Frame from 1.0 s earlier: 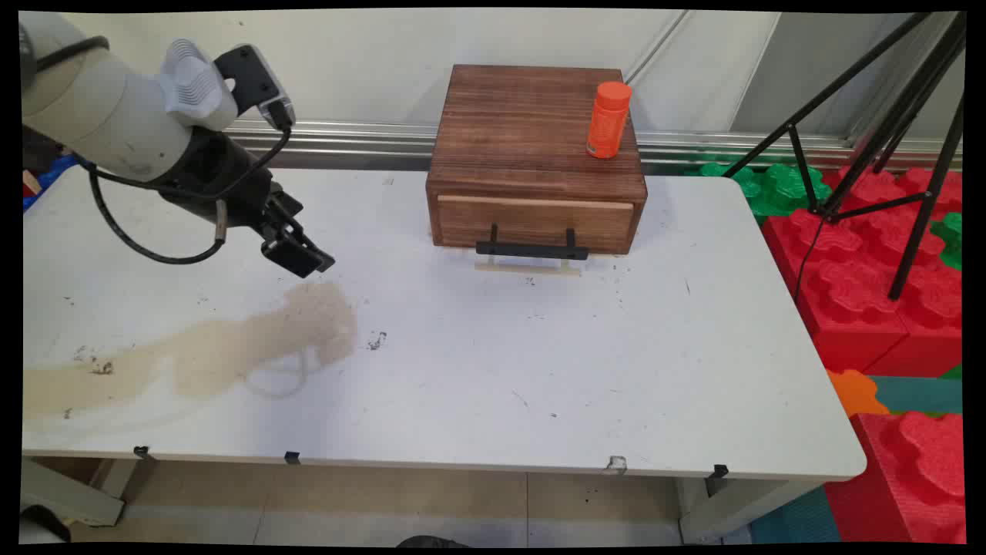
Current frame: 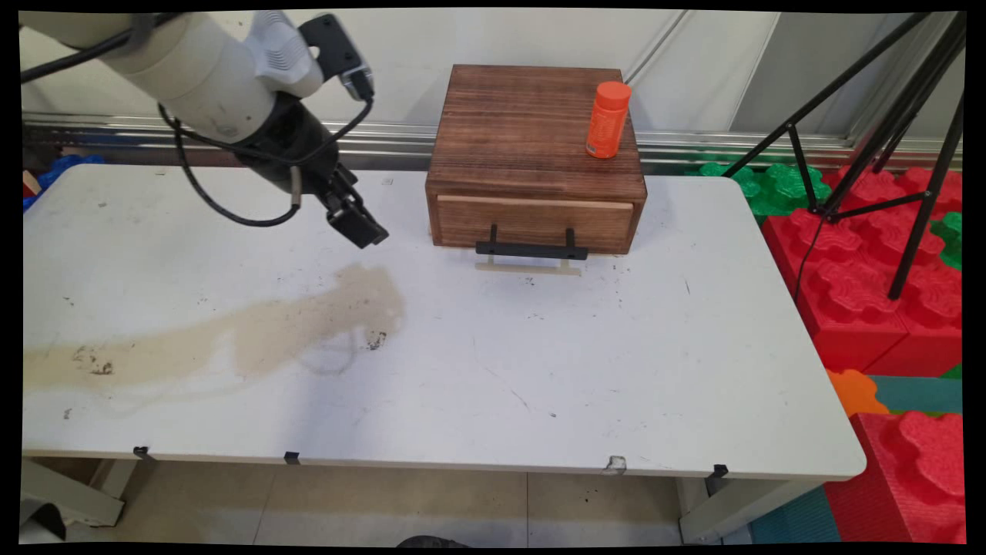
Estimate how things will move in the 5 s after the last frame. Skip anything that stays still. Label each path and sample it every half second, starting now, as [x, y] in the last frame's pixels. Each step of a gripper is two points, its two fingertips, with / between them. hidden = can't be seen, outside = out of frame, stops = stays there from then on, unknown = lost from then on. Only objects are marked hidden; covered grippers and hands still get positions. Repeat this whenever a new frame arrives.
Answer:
black robot gripper: [367, 244]/[384, 236] [396, 239]/[413, 231] [427, 234]/[439, 227] [457, 230]/[465, 222] [488, 233]/[491, 221] [505, 244]/[504, 227] [512, 253]/[508, 233] [519, 263]/[513, 239] [525, 271]/[518, 244] [530, 281]/[521, 249] [531, 289]/[521, 253]

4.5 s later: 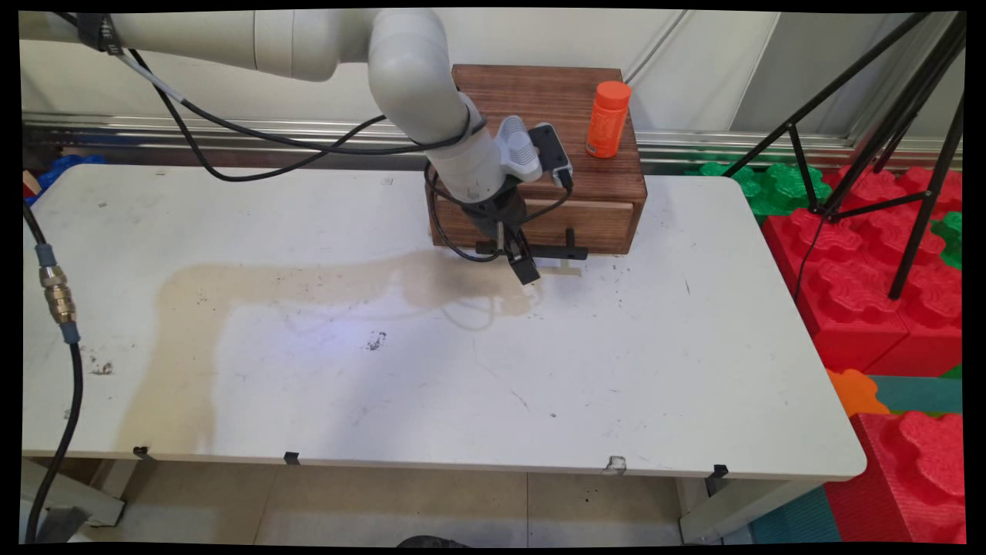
wooden drawer with black handle: [536, 170] [536, 171] [536, 172] [536, 182] [536, 193] [536, 206] [536, 217] [536, 229] [536, 239] [536, 249] [536, 259]
small blue box: hidden hidden hidden hidden hidden hidden [565, 211] [566, 222] [567, 232] [567, 242] [568, 251]
black robot gripper: [530, 282]/[521, 250] [531, 289]/[521, 253] [531, 297]/[522, 257] [533, 311]/[523, 269] [536, 328]/[525, 284] [538, 346]/[525, 300] [538, 363]/[525, 315] [538, 380]/[525, 330] [538, 398]/[525, 346] [538, 415]/[525, 361] [538, 430]/[525, 374]

